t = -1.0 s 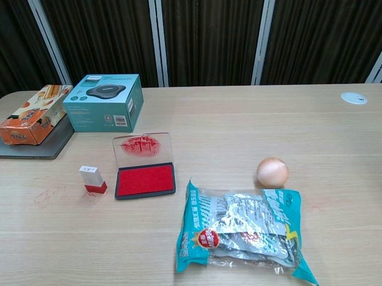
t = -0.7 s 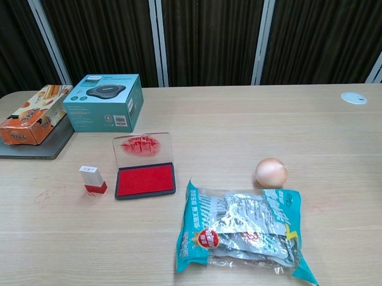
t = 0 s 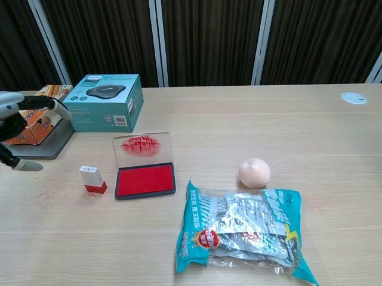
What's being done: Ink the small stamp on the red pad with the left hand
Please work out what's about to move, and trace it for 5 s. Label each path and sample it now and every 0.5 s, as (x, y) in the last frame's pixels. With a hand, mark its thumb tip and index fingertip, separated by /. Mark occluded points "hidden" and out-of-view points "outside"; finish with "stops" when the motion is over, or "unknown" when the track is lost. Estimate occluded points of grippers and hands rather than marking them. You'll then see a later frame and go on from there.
small white and red stamp: (93, 180) (93, 180) (93, 180) (93, 180) (93, 180) (93, 180) (95, 176) (117, 155) (135, 159) (140, 165) (143, 171)
pale pink ball: (255, 173) (260, 175) (272, 173) (271, 174) (264, 173) (257, 174) (266, 176) (267, 170) (261, 170) stops
left robot hand: (42, 167)/(70, 118) (76, 176)/(98, 142) (80, 176)/(95, 156) (85, 178)/(97, 163) (87, 178)/(98, 166) (90, 177)/(97, 169) (93, 172)/(99, 164) (114, 152)/(120, 144) (134, 155)/(139, 148) (138, 161)/(145, 153) (142, 169)/(148, 159)

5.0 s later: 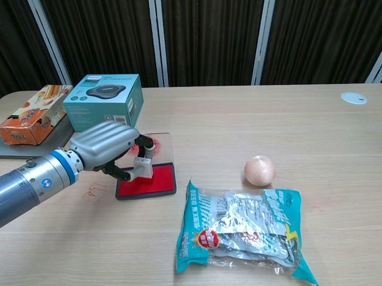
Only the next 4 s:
small white and red stamp: (143, 171) (143, 172) (141, 169) (115, 155) (89, 166) (91, 179) (85, 181) (81, 174) (81, 173)
pale pink ball: (260, 171) (259, 172) (260, 172) (260, 175) (267, 174) (264, 171) (265, 172) stops
left robot hand: (143, 169)/(149, 160) (143, 170)/(149, 160) (140, 167)/(146, 157) (112, 153)/(118, 143) (87, 163)/(93, 155) (90, 180)/(94, 169) (87, 186)/(91, 168) (82, 177)/(87, 159) (70, 156)/(75, 133)

